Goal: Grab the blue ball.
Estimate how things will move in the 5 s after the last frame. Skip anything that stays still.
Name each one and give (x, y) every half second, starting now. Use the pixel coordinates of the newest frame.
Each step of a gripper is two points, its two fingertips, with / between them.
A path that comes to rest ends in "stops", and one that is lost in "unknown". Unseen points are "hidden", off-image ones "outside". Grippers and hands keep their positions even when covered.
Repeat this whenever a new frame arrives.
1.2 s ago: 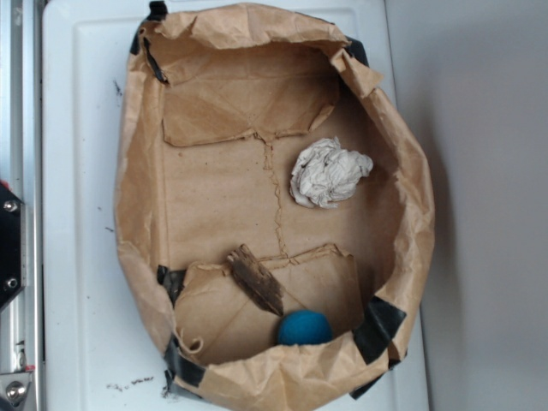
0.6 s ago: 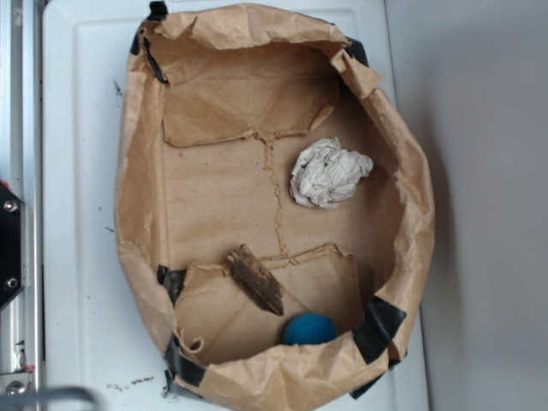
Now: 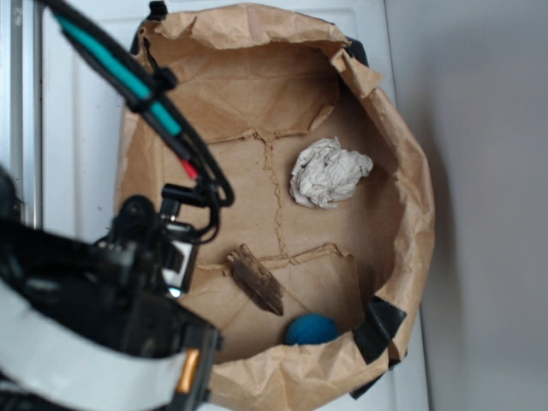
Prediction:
blue ball: (313, 340) (313, 340) (313, 340) (313, 340) (313, 342) (315, 343) (315, 344) hidden hidden hidden (307, 325)
black robot gripper: (141, 330)/(184, 321) (161, 308)/(205, 302) (257, 201)/(313, 205) (249, 199)/(304, 214) (274, 295)/(325, 310) (279, 307)/(331, 325) (282, 315)/(335, 332) (310, 319)/(361, 336) (316, 317)/(366, 335) (283, 297)/(336, 311) (272, 281)/(328, 292)

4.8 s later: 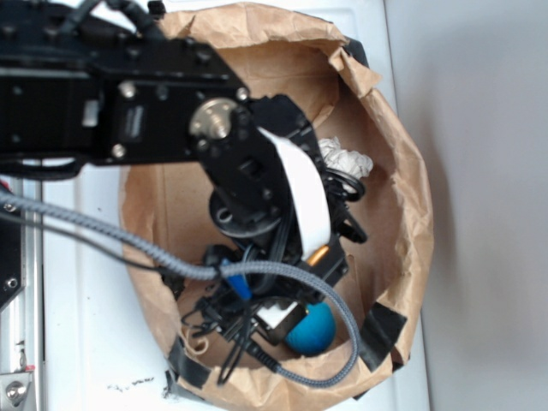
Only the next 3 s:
blue ball: (309, 329) (304, 322) (295, 326) (290, 330) (289, 330) (297, 243) (268, 145)
black robot gripper: (270, 278)/(325, 289) (273, 288)/(328, 300) (271, 308)/(319, 324) (266, 313)/(314, 328) (265, 313)/(313, 325) (270, 227)/(319, 234) (240, 135)/(293, 129)

